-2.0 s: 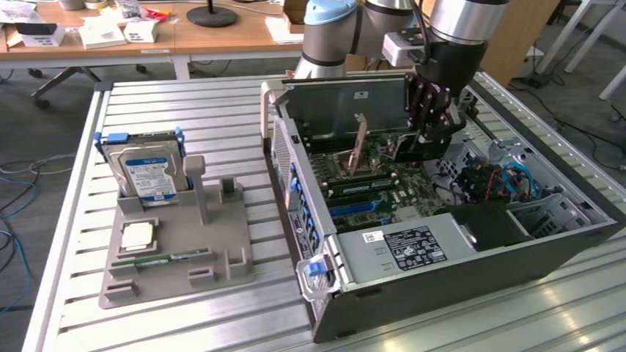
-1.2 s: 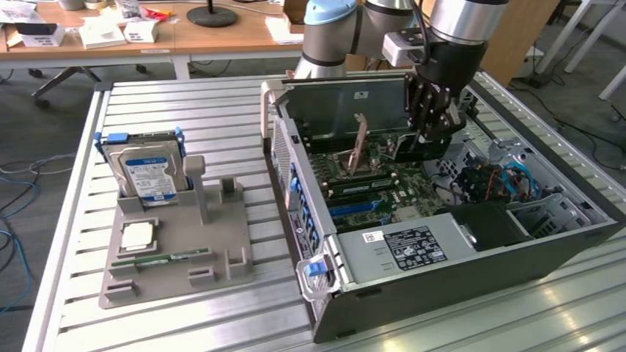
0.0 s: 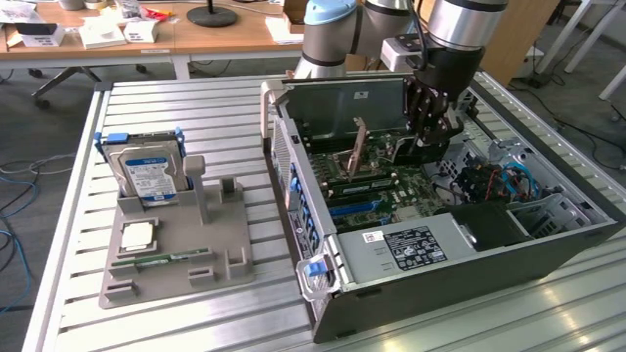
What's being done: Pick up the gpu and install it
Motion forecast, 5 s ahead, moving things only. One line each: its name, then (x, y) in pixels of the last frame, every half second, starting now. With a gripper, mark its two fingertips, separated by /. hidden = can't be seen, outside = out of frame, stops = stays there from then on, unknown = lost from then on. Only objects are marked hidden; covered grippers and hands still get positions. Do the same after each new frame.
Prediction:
graphics card with metal bracket: (398, 151) (397, 151) (397, 151) (396, 152) (395, 152) (393, 152) (392, 152) (390, 152) stops

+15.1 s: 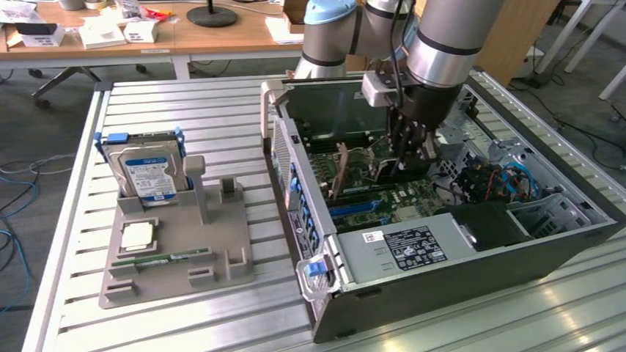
graphics card with metal bracket: (378, 172) (377, 173) (376, 174) (375, 176) (375, 176) (374, 177) (372, 179) (370, 180) stops
gripper: (394, 165)/(398, 173) (393, 167)/(397, 175) (392, 169)/(396, 176) (391, 169)/(395, 176) (391, 169)/(395, 177) (392, 170)/(396, 178) (389, 172)/(392, 179) (388, 172)/(391, 180) stops

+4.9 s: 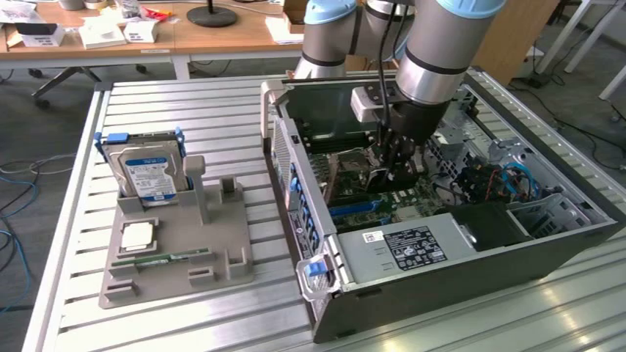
graphics card with metal bracket: (367, 182) (367, 182) (364, 182) (362, 182) (359, 183) (358, 183) (357, 184) (355, 185) stops
gripper: (385, 174)/(388, 182) (385, 175)/(388, 183) (382, 176)/(385, 184) (380, 176)/(384, 184) (377, 177)/(381, 185) (376, 177)/(380, 185) (374, 178)/(378, 186) (374, 180)/(377, 187) stops

